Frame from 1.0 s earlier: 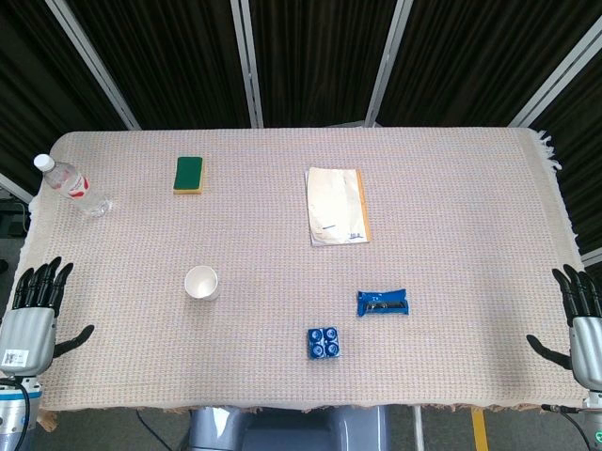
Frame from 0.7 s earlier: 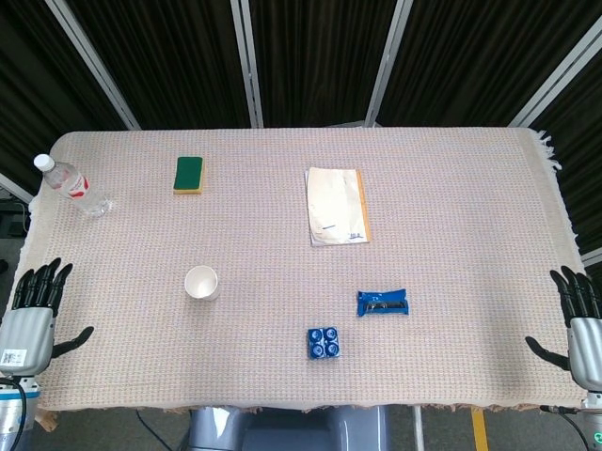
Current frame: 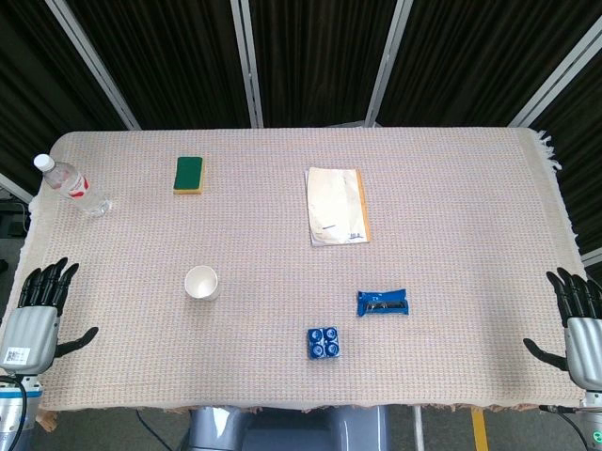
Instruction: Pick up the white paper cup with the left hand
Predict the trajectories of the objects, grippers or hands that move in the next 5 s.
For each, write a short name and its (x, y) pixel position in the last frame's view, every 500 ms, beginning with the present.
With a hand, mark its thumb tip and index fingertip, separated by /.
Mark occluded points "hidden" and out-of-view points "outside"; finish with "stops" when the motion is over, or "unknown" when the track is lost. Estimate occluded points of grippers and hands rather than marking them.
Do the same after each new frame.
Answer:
white paper cup: (202, 283) (202, 283) (202, 283) (202, 283) (202, 283) (215, 282) (201, 285) (188, 288) (188, 288) (195, 286) (221, 283)
left robot hand: (97, 329)/(77, 264) (119, 308)/(108, 243) (177, 299)/(180, 242) (197, 301)/(202, 253) (202, 301)/(208, 260) (215, 291)/(217, 266) (200, 296)/(202, 271) (194, 303)/(197, 250) (197, 305)/(203, 269) (206, 299)/(208, 273) (233, 295)/(231, 268)

